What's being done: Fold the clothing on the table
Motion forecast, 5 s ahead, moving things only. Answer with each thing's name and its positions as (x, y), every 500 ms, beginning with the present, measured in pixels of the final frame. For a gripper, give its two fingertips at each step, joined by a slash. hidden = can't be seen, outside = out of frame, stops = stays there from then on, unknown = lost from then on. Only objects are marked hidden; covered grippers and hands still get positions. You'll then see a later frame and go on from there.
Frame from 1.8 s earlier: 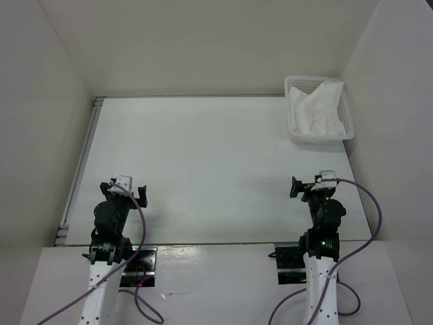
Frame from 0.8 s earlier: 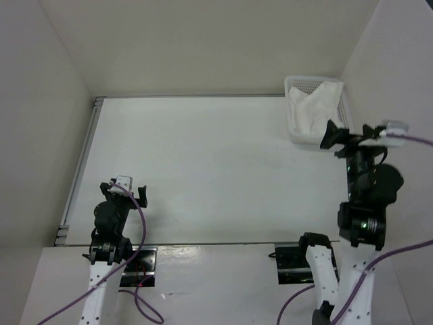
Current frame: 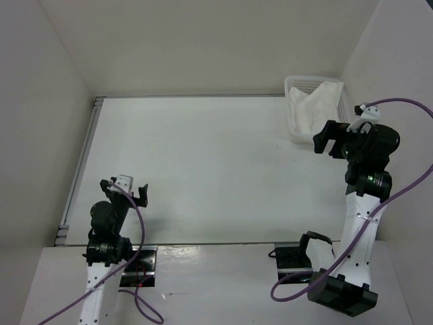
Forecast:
white cloth garment: (317, 112) (317, 112) (317, 112) (317, 112) (317, 112) (317, 112) (316, 109) (267, 104) (226, 160) stops
robot's left gripper: (122, 178)/(146, 183) (77, 106)/(110, 105) (84, 128)/(112, 127) (90, 144)/(116, 143) (82, 150)/(109, 147) (80, 155)/(107, 152) (87, 157)/(113, 155) (88, 158)/(114, 157) (95, 160)/(120, 162) (131, 149)/(146, 151) (167, 136)/(183, 134)
robot's right gripper: (316, 136)/(342, 138) (315, 136)/(341, 136) (311, 116)/(335, 118) (305, 122)/(325, 123) (302, 124)/(321, 125) (310, 130)/(310, 130) (334, 81)/(334, 81) (282, 69)/(284, 68) (259, 141)/(277, 128) (275, 149)/(297, 137) (296, 147)/(320, 141)

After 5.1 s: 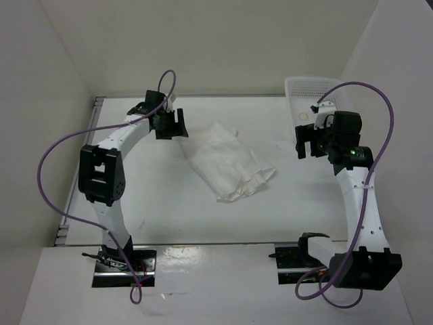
white cloth garment: (225, 162) (225, 162) (225, 162) (237, 165) (242, 167) (202, 196) (182, 206) (179, 205) (176, 204) (172, 204) (172, 204)
robot's left gripper: (172, 138)/(187, 136) (171, 142)/(186, 138) (178, 143)/(185, 142) (201, 137)/(201, 137) (243, 112)/(243, 112) (189, 142)/(189, 142) (154, 168)/(154, 168) (129, 169)/(129, 169) (136, 170)/(136, 170) stops
robot's right gripper: (297, 147)/(322, 141) (300, 148)/(325, 143) (302, 150)/(326, 146) (301, 153)/(324, 149) (298, 158)/(321, 154) (294, 158)/(316, 154) (279, 160)/(298, 154) (235, 165)/(248, 154) (202, 155)/(213, 144) (182, 158)/(191, 149) (178, 158)/(185, 150)

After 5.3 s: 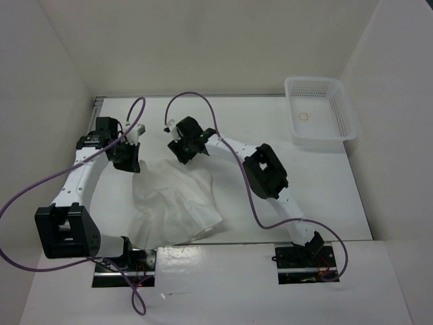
white cloth garment: (172, 204) (175, 201) (184, 189) (196, 167) (209, 161) (285, 189) (275, 179) (259, 172) (255, 170) stops
robot's left gripper: (139, 170)/(139, 170) (139, 170)/(139, 170) (146, 162)/(146, 162) (146, 129)/(146, 129) (140, 143)/(140, 143) (132, 161)/(132, 161) (141, 151)/(154, 161) (155, 152)/(170, 161) (155, 150)/(170, 159) (147, 147)/(164, 157) (143, 153)/(161, 163)
robot's right gripper: (179, 161)/(186, 154) (180, 159)/(185, 153) (208, 146)/(208, 146) (237, 109)/(237, 109) (265, 131)/(265, 131) (284, 146)/(284, 146) (281, 132)/(281, 132) (250, 121)/(250, 121) (230, 122)/(237, 119) (247, 120)/(269, 110) (274, 158)/(294, 153)

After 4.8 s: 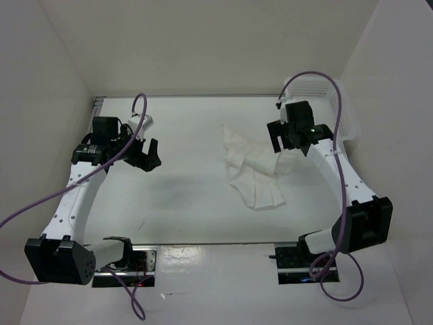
white cloth garment: (254, 169) (254, 169) (254, 169) (255, 167) (250, 172) (234, 188) (226, 191) (223, 192) (223, 192) (220, 186) (215, 176)
robot's left gripper: (143, 152)/(161, 162) (142, 157)/(160, 167) (139, 158)/(158, 167) (139, 158)/(157, 167) (137, 158)/(156, 167) (133, 159)/(153, 167) (131, 161)/(151, 168) (124, 160)/(145, 167) stops
robot's right gripper: (278, 145)/(300, 138) (275, 156)/(291, 153) (270, 155)/(281, 153) (273, 156)/(273, 156) (244, 132)/(244, 132) (191, 194)/(193, 185) (214, 160)/(223, 147) (198, 168)/(206, 155) (216, 175)/(225, 161) (218, 167)/(227, 156) (200, 148)/(210, 136)

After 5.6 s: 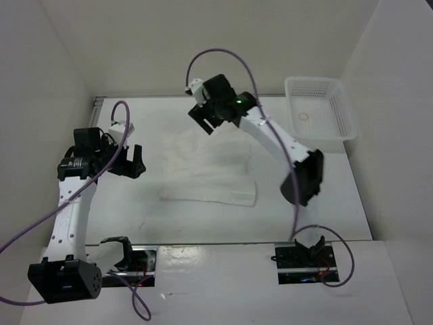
white cloth garment: (208, 165) (208, 165) (208, 165) (208, 163) (208, 150) (209, 138) (212, 133) stops
robot's left gripper: (124, 161)/(145, 168) (125, 162)/(145, 165) (112, 160)/(135, 163) (106, 162)/(130, 163) (106, 161)/(130, 163) (108, 162)/(131, 163) (127, 164)/(147, 167) (163, 170)/(178, 179) (174, 168)/(182, 177) (171, 165)/(178, 174) (177, 168)/(183, 178)
robot's right gripper: (205, 127)/(217, 113) (256, 176)/(269, 161) (216, 170)/(228, 156) (209, 180)/(222, 167) (204, 175)/(218, 164) (212, 151)/(226, 143) (207, 135)/(223, 126) (250, 135)/(268, 126) (285, 133)/(306, 128) (289, 136)/(310, 133) (290, 136)/(310, 133)

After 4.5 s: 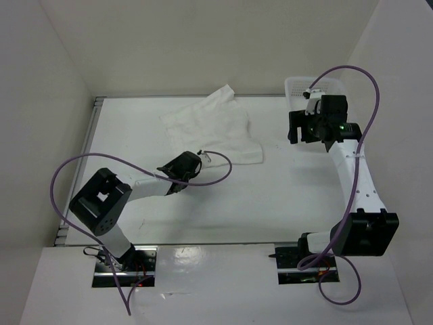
white cloth garment: (212, 133) (212, 133) (212, 134) (212, 134) (211, 136) (209, 139) (207, 142) stops
robot's left gripper: (171, 165)/(178, 174) (177, 168)/(183, 178) (180, 168)/(184, 175) (176, 165)/(179, 169) (179, 168)/(179, 168) (175, 166)/(175, 166) (171, 173)/(171, 173) (172, 178)/(172, 178) (163, 167)/(176, 181) (138, 148)/(158, 155) (122, 155)/(142, 156)
robot's right gripper: (289, 136)/(310, 133) (290, 136)/(310, 133) (289, 136)/(310, 133) (288, 138)/(308, 135) (286, 141)/(305, 137) (264, 169)/(279, 157) (251, 185)/(259, 168) (251, 167)/(264, 153) (253, 165)/(267, 151) (236, 154)/(251, 142) (217, 142)/(230, 131)

